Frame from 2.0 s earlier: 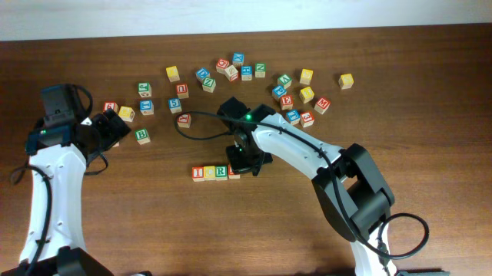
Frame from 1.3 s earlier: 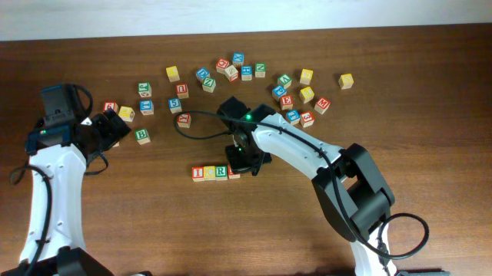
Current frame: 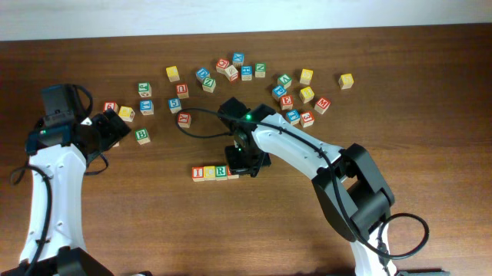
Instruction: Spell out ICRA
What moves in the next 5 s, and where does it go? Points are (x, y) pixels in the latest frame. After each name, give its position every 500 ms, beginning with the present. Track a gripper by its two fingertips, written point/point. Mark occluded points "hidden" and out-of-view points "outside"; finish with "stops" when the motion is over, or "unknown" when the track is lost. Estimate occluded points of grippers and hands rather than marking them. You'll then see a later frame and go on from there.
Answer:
robot's right gripper: (241, 173)/(241, 173) (243, 171)/(244, 171) (237, 146)/(238, 146) (234, 141)/(234, 141) (234, 141)/(234, 141) (234, 141)/(234, 141) (233, 146)/(233, 146) (233, 154)/(233, 154) (232, 159)/(232, 159) stops

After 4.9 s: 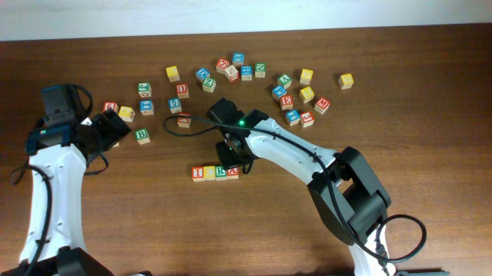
robot's right gripper: (233, 161)/(233, 161) (232, 162)/(233, 162) (238, 155)/(238, 155) (246, 169)/(247, 169) (241, 170)/(242, 170) (242, 171)/(242, 171) (242, 174)/(242, 173) (240, 173)/(241, 173) (254, 162)/(254, 162) (266, 142)/(272, 141) (284, 119)/(317, 119)

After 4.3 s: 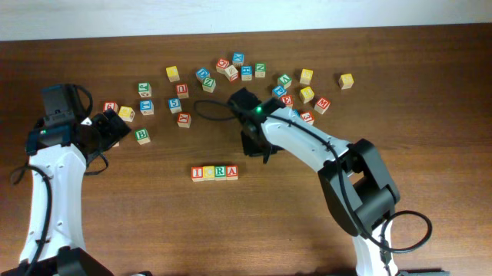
robot's left gripper: (91, 154)/(122, 128) (91, 154)/(122, 128) (91, 154)/(122, 128) (91, 154)/(122, 128) (91, 154)/(122, 128) (91, 154)/(122, 128) (91, 154)/(122, 128) (88, 134)/(118, 110) (99, 141)/(131, 120) (118, 158)/(152, 143) (109, 158)/(145, 147)
robot's right gripper: (261, 149)/(266, 148) (275, 139)/(283, 137) (297, 114)/(331, 116) stops

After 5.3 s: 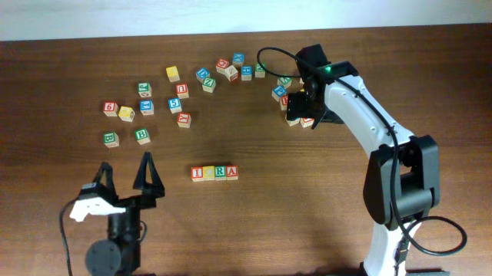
robot's left gripper: (107, 163)/(144, 154) (111, 170)/(147, 163) (122, 180)/(156, 170) (122, 180)/(156, 170) (120, 180)/(156, 171) stops
robot's right gripper: (297, 114)/(331, 117) (297, 114)/(331, 117) (297, 114)/(331, 117) (297, 114)/(331, 117) (297, 114)/(331, 117) (297, 114)/(331, 117) (297, 114)/(331, 117) (297, 114)/(331, 117) (297, 114)/(331, 117) (301, 96)/(339, 100) (317, 91)/(359, 97)

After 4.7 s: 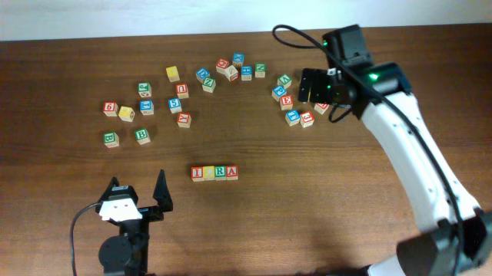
robot's right gripper: (307, 85)/(347, 90) (323, 107)/(366, 113) (331, 182)/(371, 186) (331, 199)/(369, 202) (333, 205)/(371, 209) (334, 208)/(370, 212) (332, 170)/(367, 171) (333, 166)/(366, 164) (340, 165)/(374, 166) stops

